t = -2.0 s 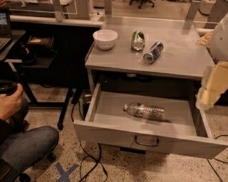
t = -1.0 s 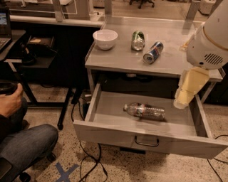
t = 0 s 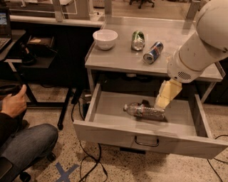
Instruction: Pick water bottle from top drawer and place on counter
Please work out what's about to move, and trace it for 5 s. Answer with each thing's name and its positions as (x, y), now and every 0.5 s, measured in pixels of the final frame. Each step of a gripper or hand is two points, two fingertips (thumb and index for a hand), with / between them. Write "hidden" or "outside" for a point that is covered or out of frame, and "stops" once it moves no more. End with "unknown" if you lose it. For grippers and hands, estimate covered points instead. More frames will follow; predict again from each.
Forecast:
robot gripper: (159, 108)/(168, 61) (148, 118)/(157, 73) (144, 121)/(154, 78) (143, 121)/(154, 80) (142, 121)/(151, 83) (141, 121)/(150, 86) (142, 122)/(151, 87) (144, 125)/(152, 91) (145, 127)/(153, 94) (144, 129)/(152, 97) (144, 126)/(150, 104)
hand on the right: (25, 85)/(11, 95) (25, 87)/(10, 96) (34, 86)/(19, 95) (42, 84)/(27, 93) (41, 83)/(26, 93) (42, 84)/(28, 94) (48, 88)/(32, 97) (49, 90)/(35, 98) (46, 93)/(34, 101) (36, 94)/(24, 100) (30, 96)/(18, 102)

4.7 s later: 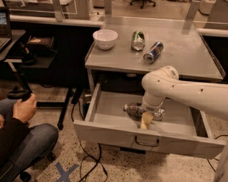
clear plastic water bottle: (145, 111) (144, 112) (143, 112) (143, 112) (149, 109) (158, 106) (170, 104) (179, 102) (189, 99) (203, 94) (214, 90)
robot gripper: (144, 130)/(151, 98) (144, 124)/(149, 107) (145, 122)/(148, 111) (146, 121)/(149, 111) (151, 117)/(154, 107) (157, 115)/(161, 105) (169, 113)/(173, 102) (177, 112)/(181, 100) (186, 109)/(191, 96) (200, 104)/(205, 91) (210, 101)/(215, 87)
hand on the right: (32, 94)/(20, 100) (29, 97)/(17, 103) (20, 94)/(9, 101) (10, 90)/(1, 98) (6, 93)/(0, 101) (2, 97)/(0, 105) (2, 93)/(0, 101) (2, 91)/(0, 99) outside outside (0, 73)/(1, 81)
hand on the left: (2, 116)/(4, 123) (2, 117)/(3, 124) outside (3, 120)/(5, 125) (3, 120)/(5, 126) (3, 119)/(5, 127) (3, 119)/(5, 127) (4, 118)/(6, 127) stops

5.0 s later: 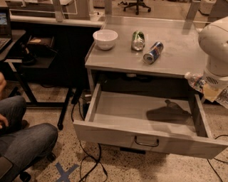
clear plastic water bottle: (214, 90) (208, 76) (203, 63) (198, 53) (197, 50) (190, 48) (188, 49) (191, 54) (191, 59) stops
robot gripper: (210, 101)/(215, 87) (204, 87)/(209, 73) (197, 73)/(202, 59) (193, 63)/(198, 49) (191, 60)/(196, 47) (185, 57)/(189, 45) (183, 58)/(188, 46) (187, 62)/(192, 50) (188, 66)/(193, 55) stops
hand on the right: (0, 73)/(1, 81) (2, 68)/(4, 76) (4, 64)/(6, 70) (8, 58)/(11, 62) (18, 48)/(20, 51) (25, 52)/(28, 55) (32, 60)/(35, 64) (35, 64)/(33, 66) (38, 72)/(21, 72) (28, 85)/(10, 90) (25, 110)/(7, 114)
hand on the left: (5, 118)/(7, 126) (4, 118)/(7, 127) (4, 119)/(6, 127) (4, 119)/(6, 128) (4, 119)/(6, 127) (4, 119)/(6, 127) outside outside outside outside (1, 117)/(3, 123)

